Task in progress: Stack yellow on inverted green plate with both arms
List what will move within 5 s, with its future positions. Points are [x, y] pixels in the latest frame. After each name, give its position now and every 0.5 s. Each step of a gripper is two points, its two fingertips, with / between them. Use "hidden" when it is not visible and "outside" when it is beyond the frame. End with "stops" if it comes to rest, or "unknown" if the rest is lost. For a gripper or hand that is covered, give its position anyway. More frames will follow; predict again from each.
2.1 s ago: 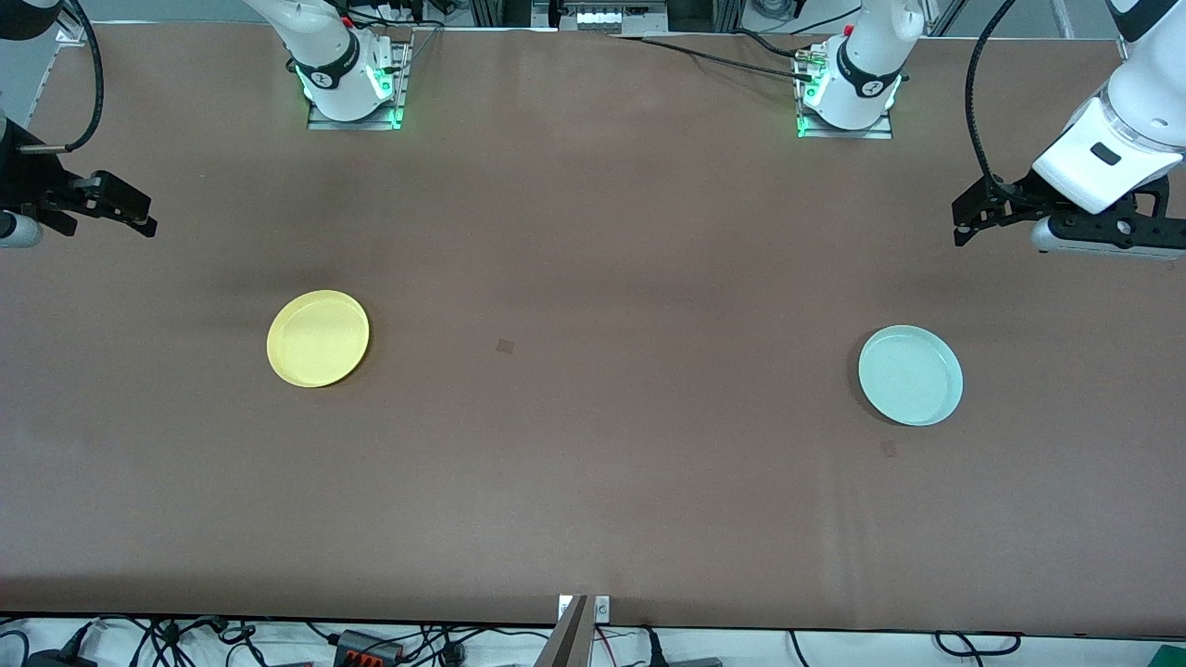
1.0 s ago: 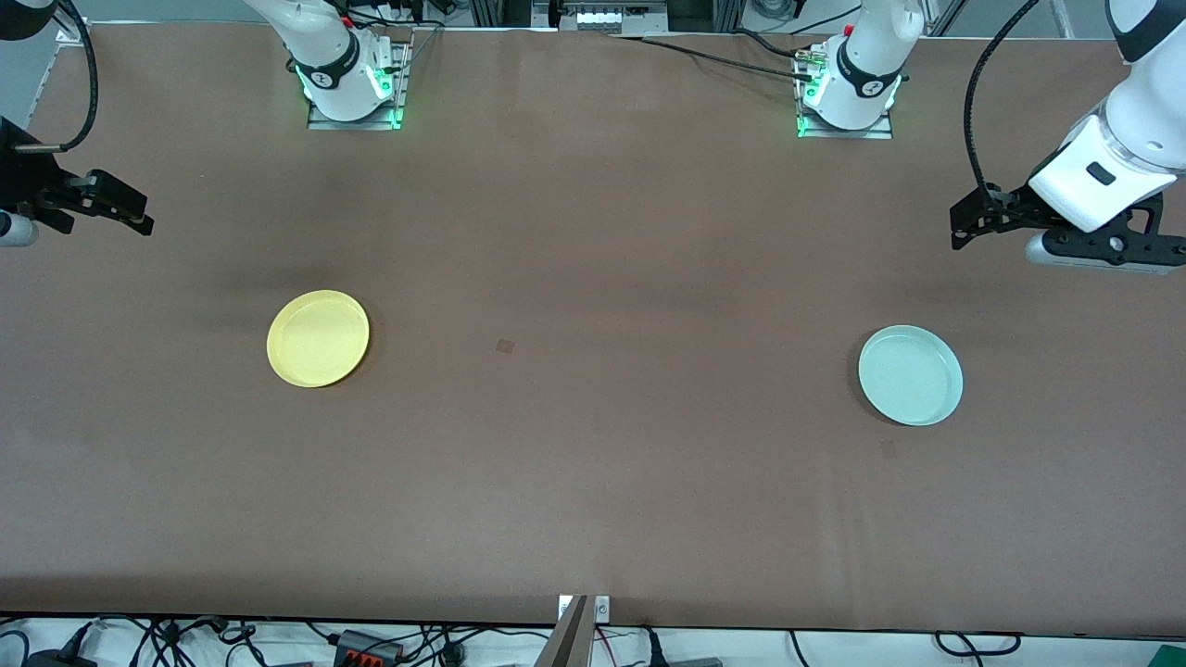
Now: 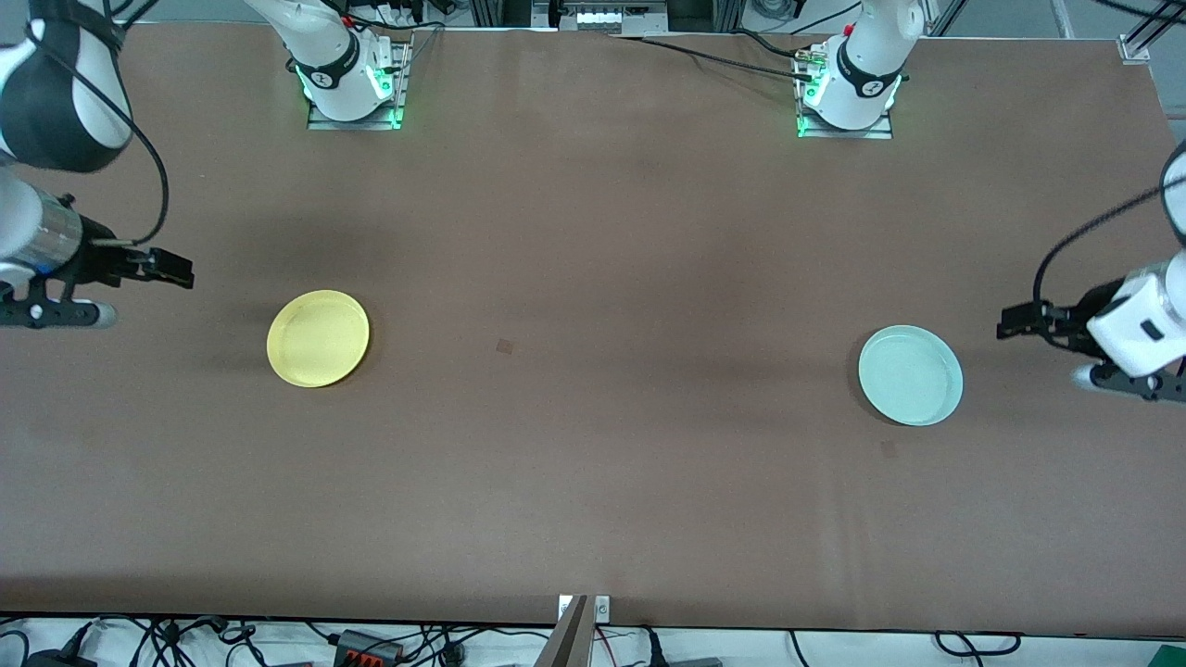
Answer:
yellow plate: [319, 337] [319, 337] [319, 337] [319, 337] [319, 337] [319, 337] [319, 337] [318, 337] [312, 338] [272, 339] [266, 324]
pale green plate: [910, 374] [910, 374] [910, 374] [907, 376] [886, 389] [866, 402] [821, 396] [757, 375] [691, 352] [661, 338] [645, 336]
robot's left gripper: [1001, 333]/[1067, 344] [982, 397]/[1035, 410] [947, 395]/[990, 418] [950, 395]/[965, 407] [961, 416]/[962, 417] [951, 442]/[952, 443] [886, 424]/[888, 425] [793, 378]/[794, 379] [715, 341]/[717, 341] [679, 318]/[682, 317] [628, 317]/[657, 316]
robot's right gripper: [120, 281]/[187, 282] [161, 307]/[221, 308] [196, 325]/[249, 328] [224, 334]/[271, 338] [249, 331]/[286, 336] [261, 330]/[284, 334] [267, 329]/[280, 331] [273, 329]/[276, 329] [264, 324]/[265, 325] [211, 326]/[213, 326] [203, 312]/[205, 312]

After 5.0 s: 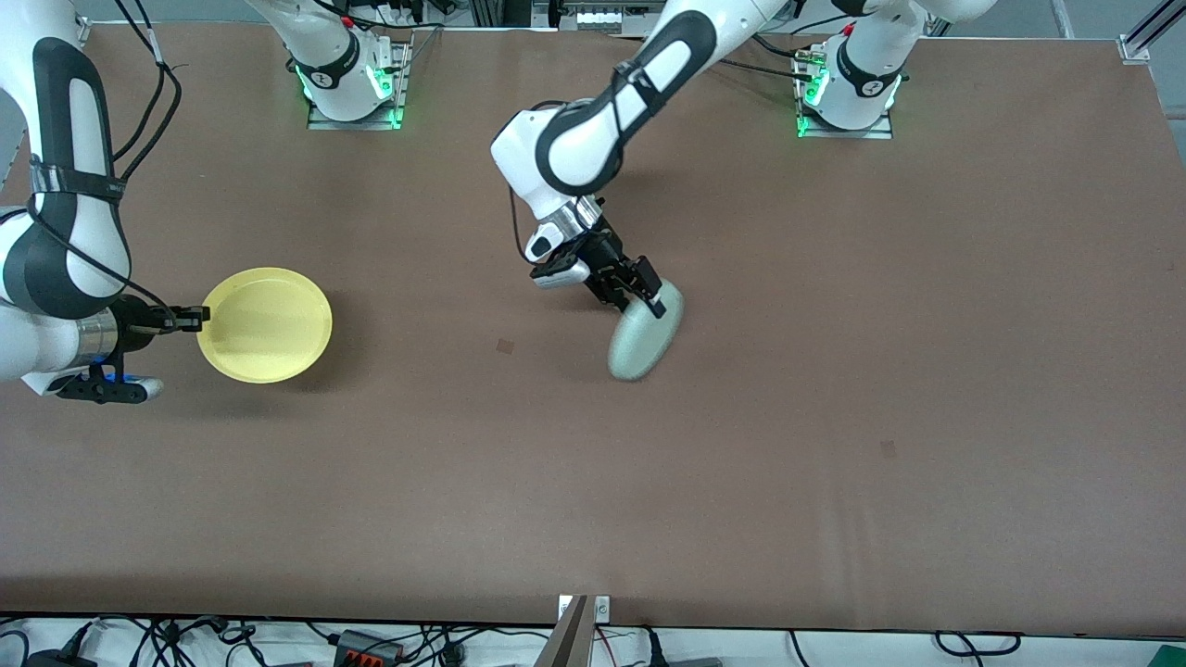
yellow plate: [265, 324] [279, 322] [315, 321] [362, 320] [494, 333] [598, 342] [637, 349] [649, 354] stops
pale green plate: [645, 332] [650, 367] stops
robot's left gripper: [637, 318]/[661, 316] [579, 329]/[627, 334] [613, 354]/[665, 352] [735, 377]/[795, 377] [807, 344]/[875, 348] [889, 289]/[963, 301] [963, 252]/[1036, 262] [976, 237]/[1052, 247] [978, 232]/[1053, 241] [972, 229]/[1047, 240] [968, 225]/[1043, 236]
robot's right gripper: [204, 313]/[205, 313] [215, 312]/[217, 312] [255, 314]/[256, 314] [296, 313]/[297, 313] [436, 320]/[437, 320] [544, 322]/[545, 322] [597, 329]/[598, 329] [607, 337]/[609, 337] [610, 334]/[611, 335] [607, 336]/[609, 336] [568, 341]/[602, 351]

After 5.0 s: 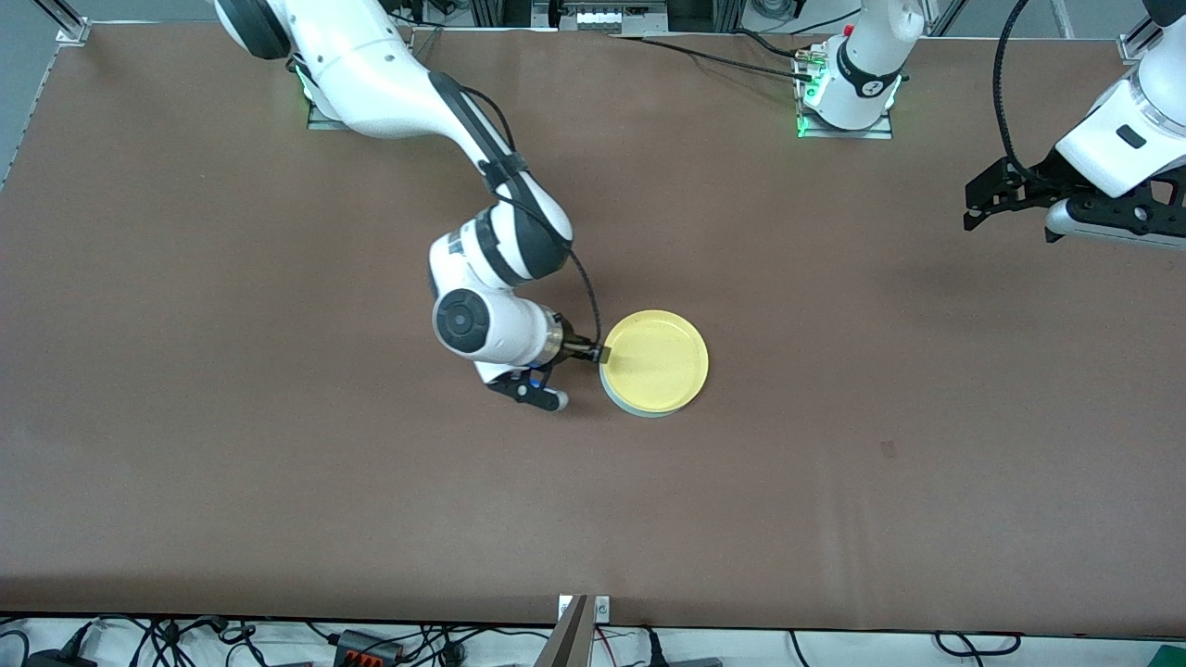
robot's right gripper: [564, 342]/[599, 353] [435, 366]/[492, 376] [302, 373]/[362, 386] [178, 351]/[248, 366] [39, 308]/[111, 318] [8, 273]/[85, 278] [40, 255]/[114, 260] [41, 253]/[115, 259] [48, 255]/[122, 259] stops

